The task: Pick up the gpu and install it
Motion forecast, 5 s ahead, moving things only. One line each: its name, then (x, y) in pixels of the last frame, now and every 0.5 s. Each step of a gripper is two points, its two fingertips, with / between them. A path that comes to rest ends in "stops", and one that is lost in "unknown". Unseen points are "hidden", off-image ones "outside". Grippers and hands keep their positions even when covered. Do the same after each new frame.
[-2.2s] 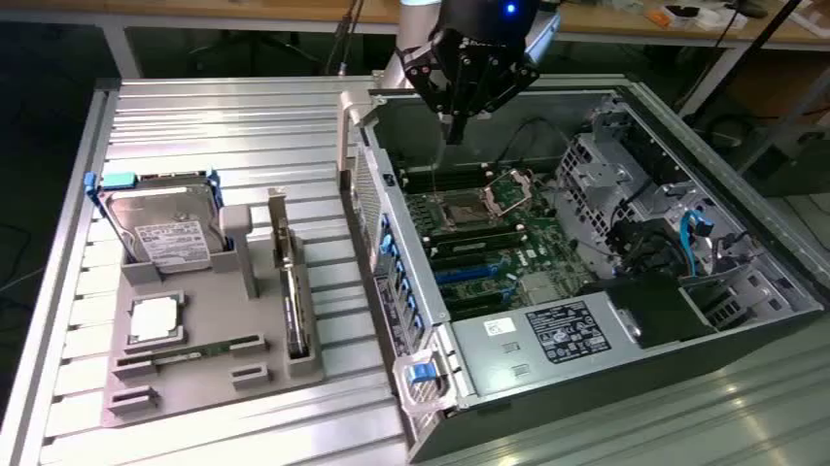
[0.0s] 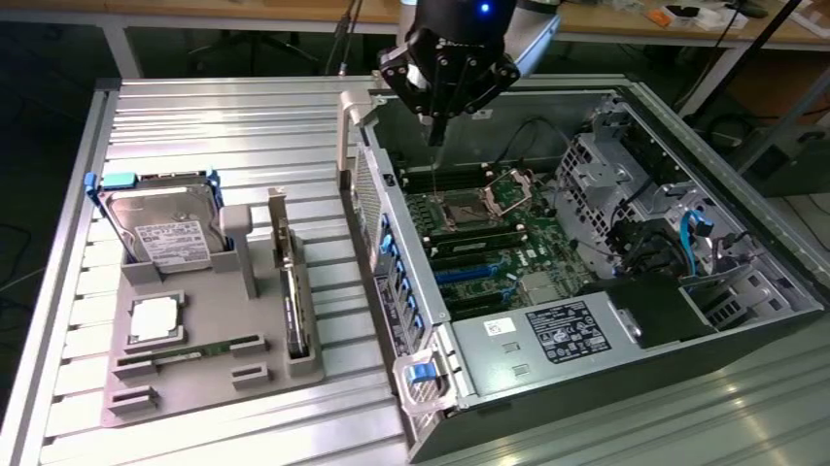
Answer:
robot gripper: (432, 145)/(440, 146) (420, 147)/(428, 148) (408, 149)/(417, 150) (396, 150)/(405, 152) (382, 153)/(392, 154) (366, 156)/(375, 157) (349, 160)/(359, 161) (332, 163)/(342, 164) (315, 167)/(326, 167) (302, 171)/(313, 171) (289, 175)/(300, 175)

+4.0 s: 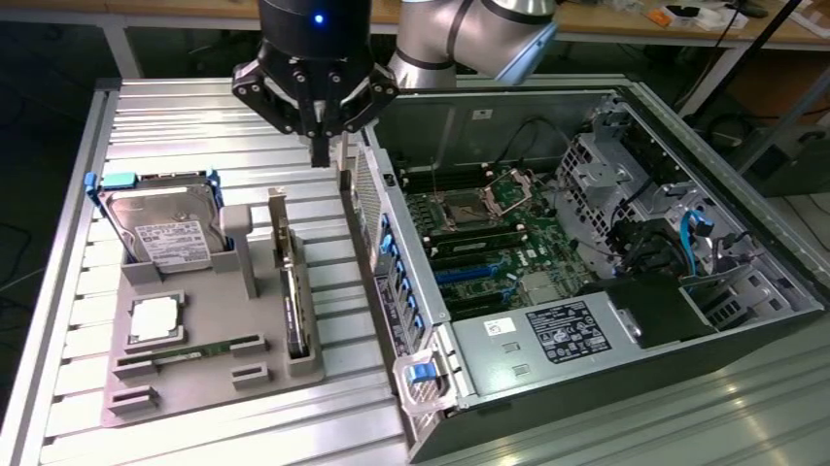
robot gripper: (315, 167)/(326, 167) (302, 171)/(313, 171) (289, 175)/(300, 175) (276, 178)/(287, 178) (271, 180)/(281, 180) (271, 180)/(281, 180) (271, 180)/(281, 180) (271, 180)/(281, 180) (264, 180)/(289, 179) (256, 180)/(296, 178) (250, 180)/(301, 178)

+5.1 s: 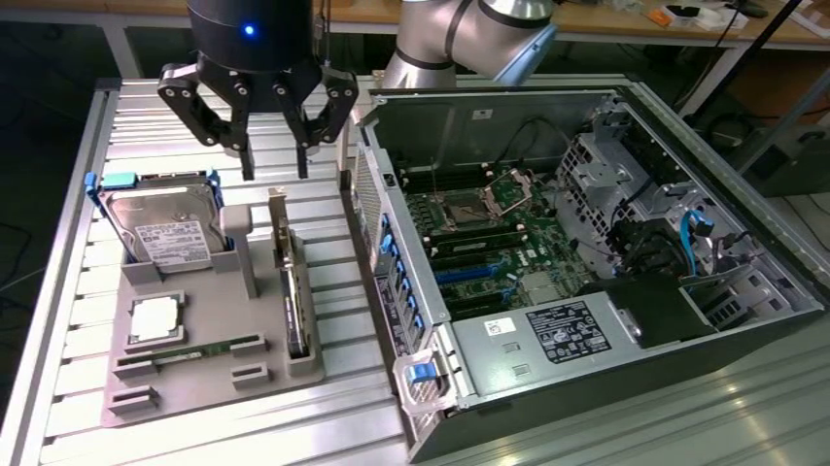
robot gripper: (249, 180)/(302, 177) (249, 182)/(304, 179) (250, 185)/(305, 181) (250, 187)/(306, 183) (250, 189)/(307, 186) (251, 192)/(308, 188) (252, 194)/(309, 190) (252, 198)/(309, 194) stops

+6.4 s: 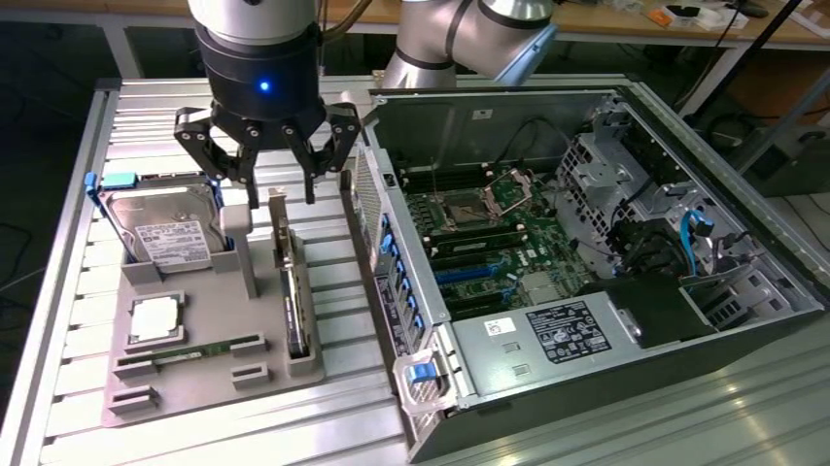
robot gripper: (254, 208)/(310, 203) (256, 217)/(310, 212) (257, 226)/(311, 221) (258, 232)/(311, 227) (260, 244)/(312, 238) (262, 258)/(314, 252) (265, 274)/(316, 268) (265, 280)/(316, 273) (265, 282)/(316, 275) stops

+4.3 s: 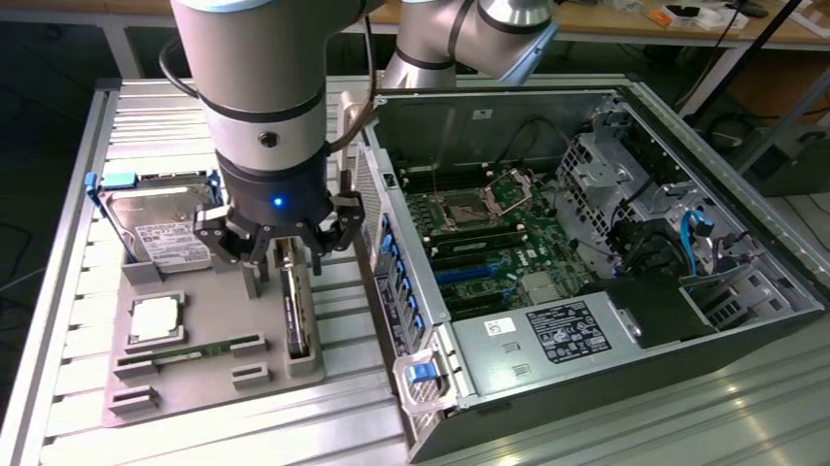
robot gripper: (265, 282)/(316, 276) (265, 286)/(316, 280) (266, 291)/(316, 284) (266, 296)/(316, 289) (266, 301)/(315, 295) (267, 304)/(314, 298) (270, 305)/(311, 299) (273, 305)/(308, 300) (277, 305)/(304, 301) stops

